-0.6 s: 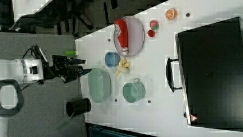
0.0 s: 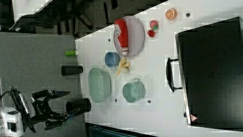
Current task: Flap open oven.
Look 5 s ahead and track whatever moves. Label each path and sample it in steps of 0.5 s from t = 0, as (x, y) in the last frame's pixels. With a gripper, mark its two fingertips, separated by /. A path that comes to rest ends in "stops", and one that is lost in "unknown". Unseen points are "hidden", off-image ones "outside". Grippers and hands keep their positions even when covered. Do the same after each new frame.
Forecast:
blue oven door with black handle: (181, 73) (181, 73) (181, 73) (181, 73) (181, 73) (181, 73) (180, 73) (179, 74) (177, 74) (173, 74) (172, 73)
black robot gripper: (70, 93)/(74, 114) (86, 94)/(89, 106) (104, 94)/(106, 98) (127, 86)/(130, 88) (149, 78)/(153, 80) (163, 79)/(167, 79) (172, 78)/(175, 78) (171, 76)/(174, 76) (169, 75)/(172, 74) (164, 75)/(167, 75) (162, 77)/(164, 76)

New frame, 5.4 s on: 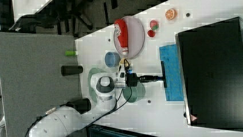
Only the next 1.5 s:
black robot gripper: (164, 79)/(166, 78) (159, 77)/(161, 77) (133, 70)/(135, 71) (118, 66)/(121, 68)

